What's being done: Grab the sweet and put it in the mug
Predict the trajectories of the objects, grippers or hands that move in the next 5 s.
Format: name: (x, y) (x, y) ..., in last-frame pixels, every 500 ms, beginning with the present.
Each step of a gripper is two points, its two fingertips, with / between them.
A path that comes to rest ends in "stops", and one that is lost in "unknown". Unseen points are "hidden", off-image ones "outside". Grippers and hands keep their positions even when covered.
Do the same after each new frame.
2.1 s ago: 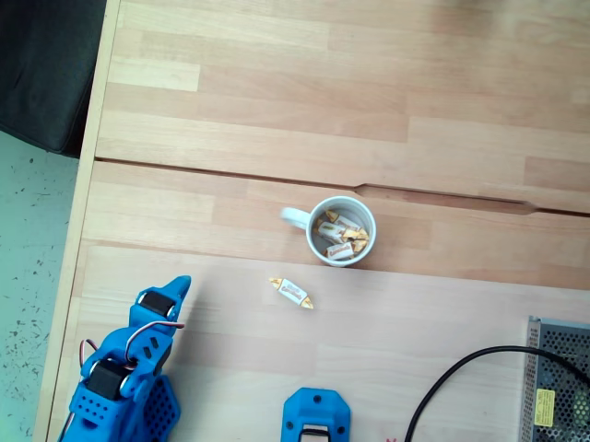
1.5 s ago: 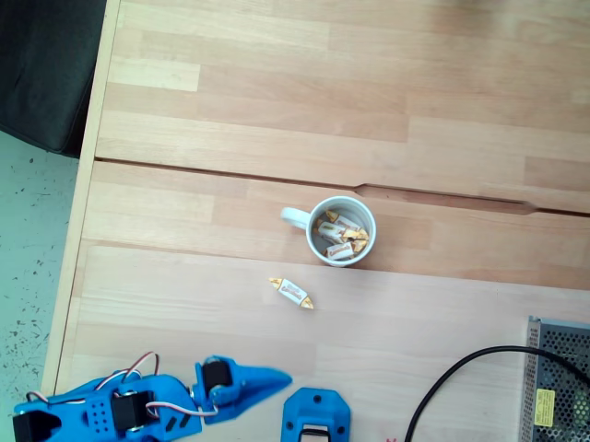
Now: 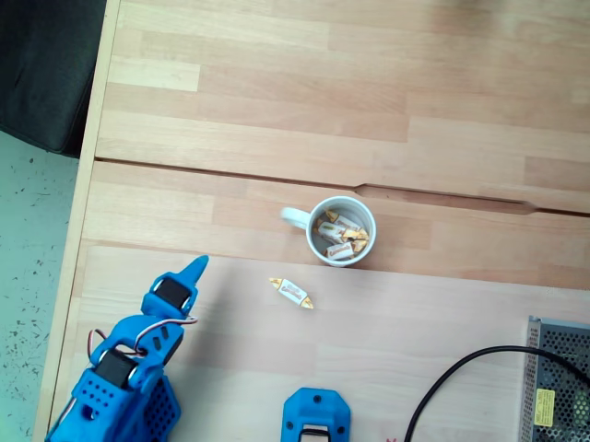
gripper: (210, 257)/(210, 257) (244, 260)/(244, 260) (241, 288)/(241, 287) (247, 290)/(247, 290) (275, 291)/(275, 291) (275, 294)/(275, 294) (285, 309)/(285, 309) (292, 306)/(292, 305) (298, 302)/(298, 302) (294, 295)/(294, 295) (294, 295)/(294, 295)

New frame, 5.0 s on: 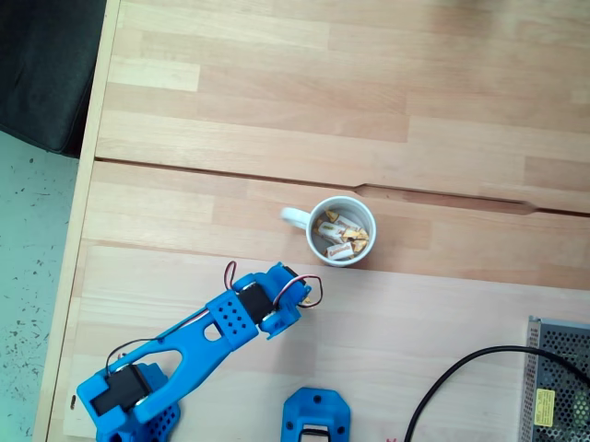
gripper: (294, 295)/(294, 295) (293, 296)/(293, 296) (293, 296)/(293, 296) (293, 296)/(293, 296) (293, 296)/(293, 296) (293, 296)/(293, 296) (293, 296)/(295, 292) (292, 297)/(306, 266) (280, 305)/(294, 275) (280, 306)/(294, 275) (283, 305)/(294, 281)

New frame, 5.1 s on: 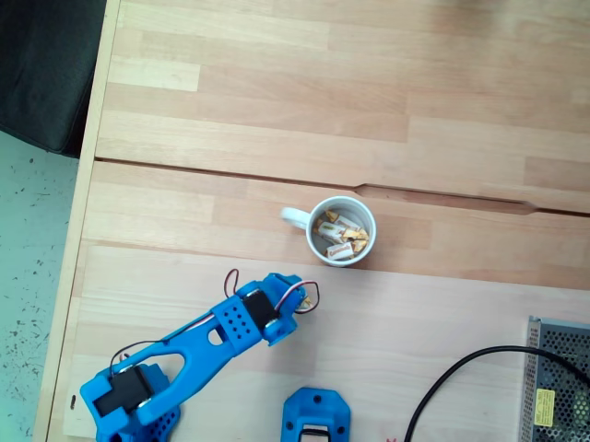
white and gold wrapped sweet: (292, 293) hidden hidden hidden hidden hidden (320, 293) (339, 277) (338, 258) (338, 239) (338, 236)
gripper: (285, 309)/(294, 289) (287, 312)/(293, 300) (287, 312)/(292, 301) (286, 312)/(292, 301) (286, 312)/(291, 304) (290, 316)/(294, 308) (320, 300)/(325, 291) (338, 281)/(341, 273) (321, 255)/(323, 246) (338, 242)/(340, 233) (340, 241)/(342, 232)

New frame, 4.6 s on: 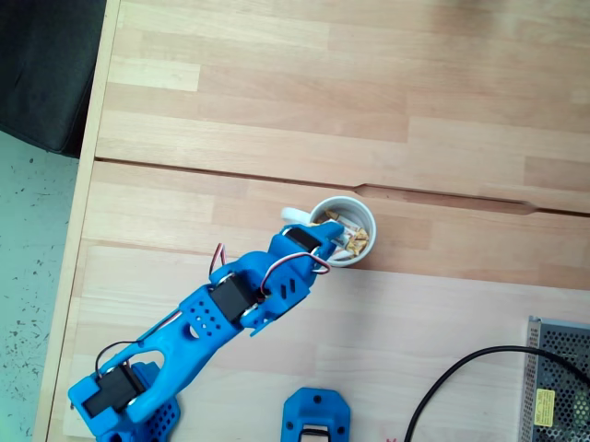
white and gold wrapped sweet: (337, 236) (338, 236) (338, 236) (337, 234) (338, 226) (343, 218) stops
gripper: (339, 240)/(341, 232) (340, 241)/(342, 232) (341, 240)/(342, 231) (341, 240)/(342, 231) (341, 240)/(346, 216) (343, 243)/(346, 232) (359, 271)/(359, 270) (334, 318)/(334, 318) (263, 347)/(263, 347) (232, 351)/(232, 350) (229, 336)/(229, 336)

